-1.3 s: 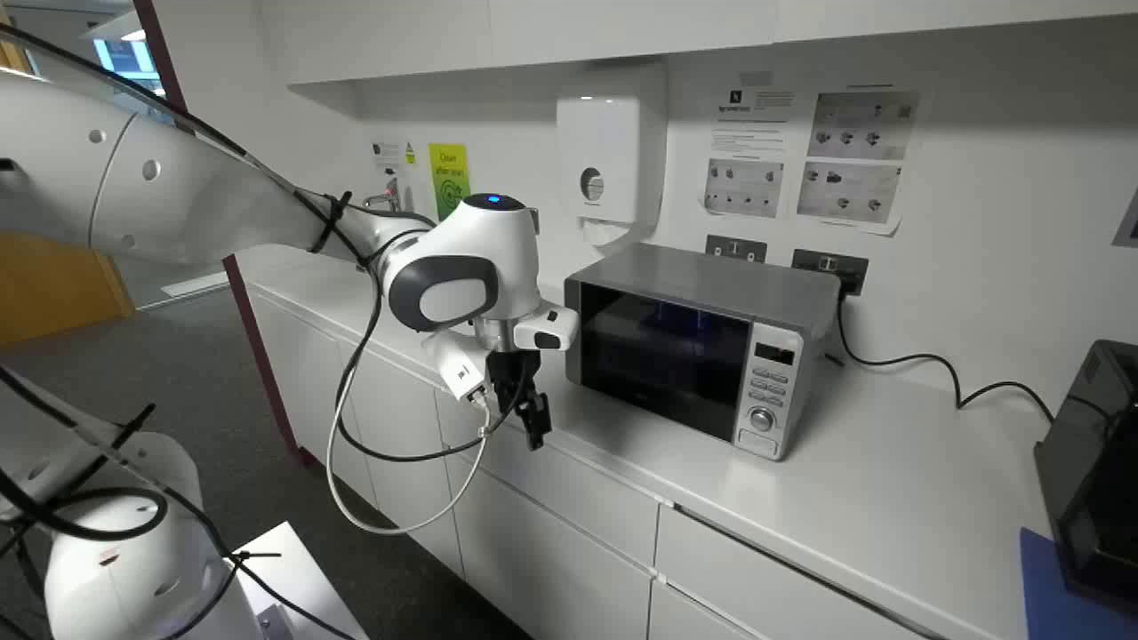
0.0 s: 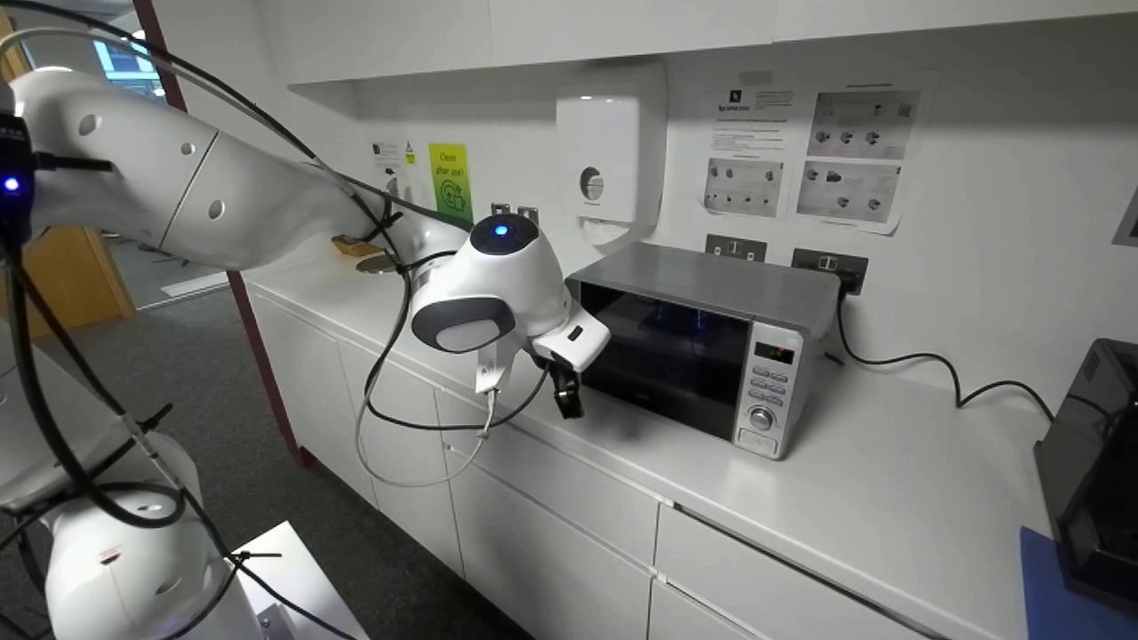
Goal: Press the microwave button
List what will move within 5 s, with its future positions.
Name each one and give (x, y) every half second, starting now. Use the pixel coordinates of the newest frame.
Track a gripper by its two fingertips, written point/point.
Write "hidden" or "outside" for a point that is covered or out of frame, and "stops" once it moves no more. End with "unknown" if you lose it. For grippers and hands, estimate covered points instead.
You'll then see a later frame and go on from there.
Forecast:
gripper: (580, 413)/(575, 367) (620, 415)/(630, 365) (679, 433)/(702, 379) (709, 397)/(722, 341) (714, 381)/(719, 325) (710, 381)/(716, 327) (717, 380)/(726, 344) (739, 363)/(740, 361) (755, 379)/(755, 379) stops

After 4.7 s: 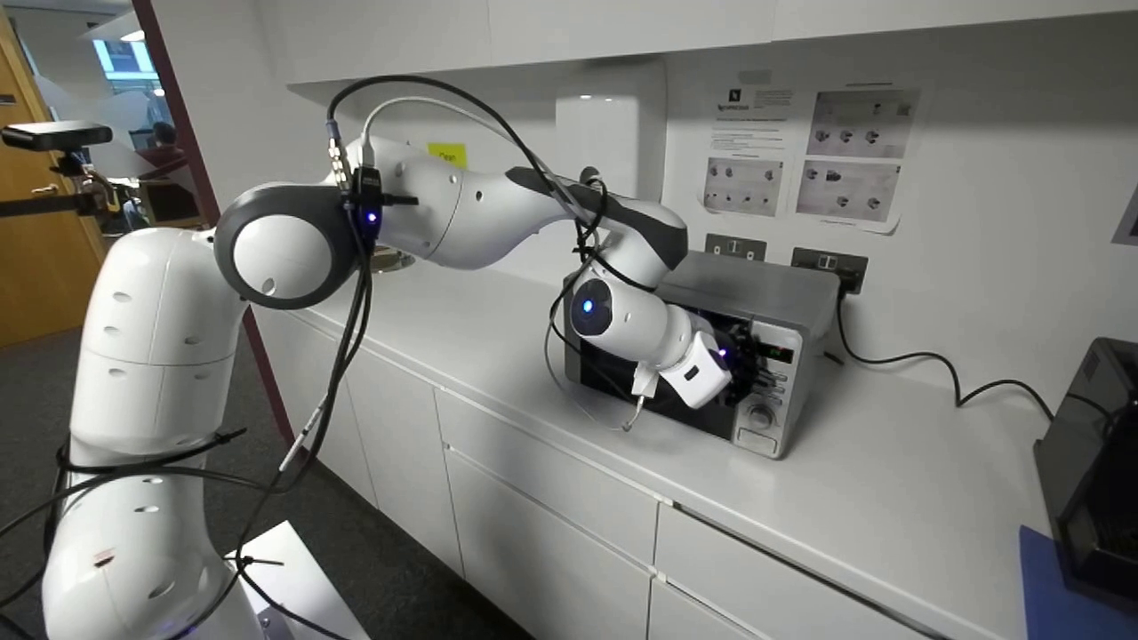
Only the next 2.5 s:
gripper: (766, 382)/(766, 382) (756, 379)/(756, 379) (757, 377)/(757, 377) (765, 382)/(765, 382) (703, 426)/(703, 426) (643, 504)/(643, 504)

